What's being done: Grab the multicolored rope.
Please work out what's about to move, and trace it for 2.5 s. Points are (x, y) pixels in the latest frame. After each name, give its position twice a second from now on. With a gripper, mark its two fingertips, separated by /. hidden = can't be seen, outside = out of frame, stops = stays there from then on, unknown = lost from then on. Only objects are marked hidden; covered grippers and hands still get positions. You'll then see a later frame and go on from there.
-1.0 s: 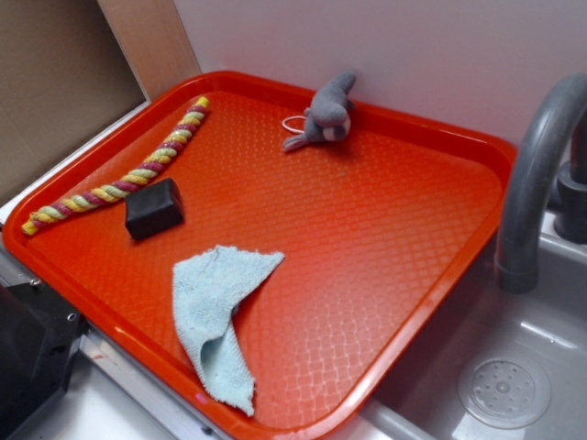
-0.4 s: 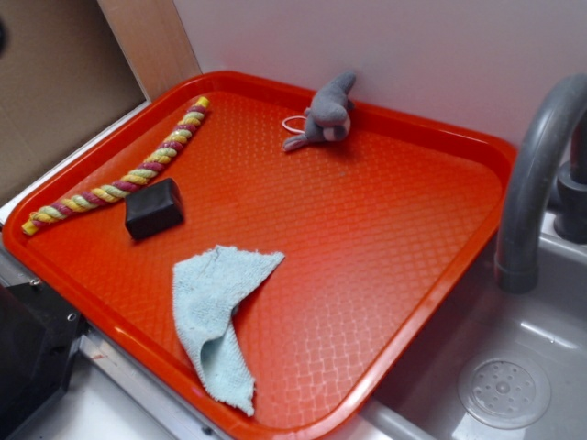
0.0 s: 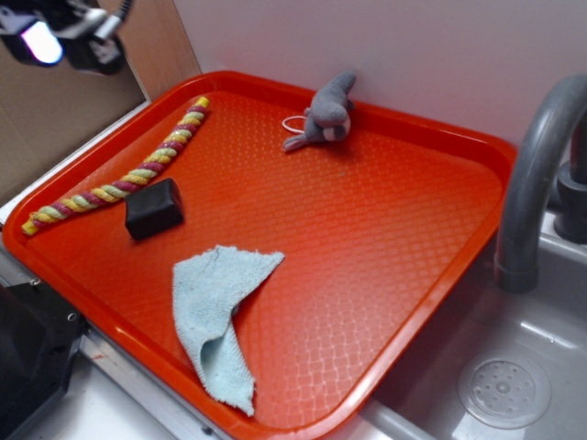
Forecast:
robot's right gripper: (60, 55)/(111, 59) (116, 103)/(168, 113) (142, 145)/(191, 156) (168, 152)/(201, 158) (175, 154)/(194, 158) (167, 157)/(187, 160)

